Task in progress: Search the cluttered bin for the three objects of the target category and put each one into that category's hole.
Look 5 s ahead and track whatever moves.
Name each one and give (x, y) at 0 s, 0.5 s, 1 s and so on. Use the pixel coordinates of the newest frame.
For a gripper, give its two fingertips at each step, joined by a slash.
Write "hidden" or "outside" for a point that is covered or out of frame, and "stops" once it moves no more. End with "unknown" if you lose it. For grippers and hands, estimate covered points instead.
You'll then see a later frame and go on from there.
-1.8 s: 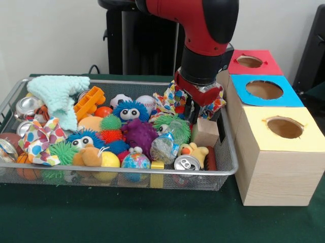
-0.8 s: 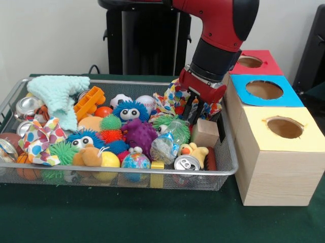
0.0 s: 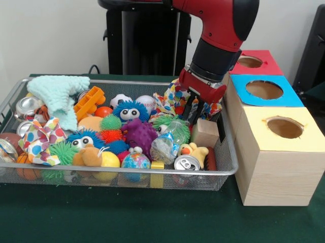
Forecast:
small crushed plastic bottle: (193, 114) (193, 114) (190, 110) (181, 102) (176, 97) (178, 90) (185, 76) (195, 71) (208, 73) (218, 75) (232, 73)
gripper: (187, 119)/(185, 117) (187, 119)/(184, 117) (187, 116)/(184, 114) (169, 112)/(167, 110) (167, 107)/(165, 106) (171, 97)/(168, 95) (175, 81)/(172, 79) (187, 75)/(184, 74) (201, 78)/(198, 76) (209, 80)/(206, 78) (226, 77)/(223, 75)

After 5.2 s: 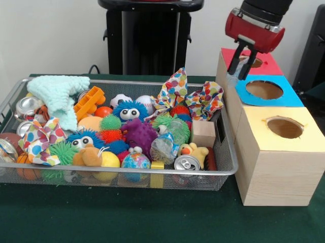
small crushed plastic bottle: (239, 71) (247, 74) (252, 79) (259, 82) (263, 85) (264, 86) (265, 88) hidden hidden hidden hidden
gripper: (233, 76)/(230, 74) (243, 80)/(239, 78) (247, 87)/(244, 86) (254, 88)/(251, 87) (258, 90)/(256, 88) (260, 91)/(257, 90) (266, 95)/(251, 87) (262, 100)/(245, 90) (261, 100)/(244, 90) (237, 92)/(219, 82) (181, 96)/(166, 86)

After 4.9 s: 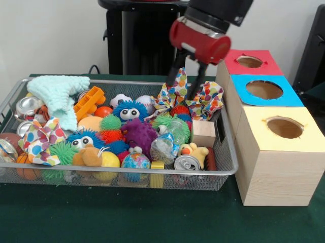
gripper: (185, 95)/(170, 85) (164, 103)/(150, 93) (170, 114)/(156, 104) (167, 121)/(153, 111) (172, 122)/(158, 112) (189, 132)/(174, 123) (183, 132)/(168, 124) (182, 126)/(166, 117) (178, 125)/(162, 117) (179, 129)/(164, 121) (186, 134)/(171, 127)

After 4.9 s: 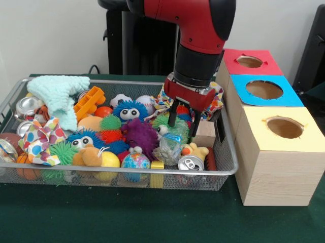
clear plastic bottle with blue label: (171, 144) (172, 145) (176, 143) (181, 141) (189, 133) (201, 119) (216, 103) (237, 93) (255, 89) (263, 86) (261, 81)
green spiky toy with eyes: (171, 131) (172, 131) (172, 132) (172, 133) (172, 134) (173, 134) (174, 134) (176, 133) (177, 131) (178, 130) (179, 129)
gripper: (186, 133)/(171, 126) (188, 135)/(173, 128) (190, 132)/(182, 129) (193, 128)/(186, 125) (201, 122)/(193, 119) (209, 109)/(201, 106) (226, 93)/(217, 90) (245, 83)/(236, 80) (264, 80)/(255, 77) (272, 77)/(264, 74) (271, 72)/(263, 69)

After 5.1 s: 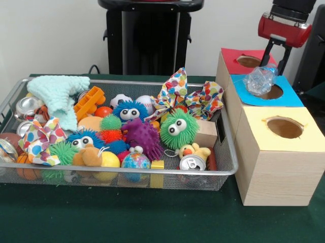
green spiky toy with eyes: (179, 129) (179, 129) (173, 135) stops
gripper: (271, 72)/(263, 69) (271, 72)/(263, 69) (275, 74)/(258, 68) (270, 75)/(254, 69) (276, 70)/(259, 64) (285, 59)/(267, 54) (259, 53)/(259, 53) (242, 56)/(242, 56) (242, 60)/(242, 60) (245, 60)/(245, 60) (228, 66)/(228, 66)

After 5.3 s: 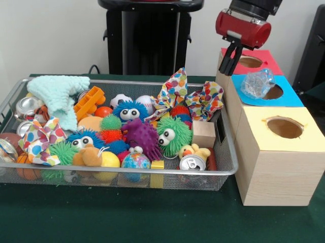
clear plastic bottle with blue label: (258, 84) (258, 84) (258, 84) (258, 84) (258, 84) (261, 83) (263, 83) (264, 82) (267, 82) (271, 81) (272, 82)
gripper: (221, 72)/(221, 72) (218, 72)/(218, 72) (220, 74)/(220, 74) (226, 78)/(226, 78) (233, 82)/(233, 82) (234, 87)/(234, 87) (231, 91)/(231, 91) (232, 91)/(232, 91) (238, 91)/(238, 91) (243, 91)/(243, 91) (245, 91)/(245, 91)

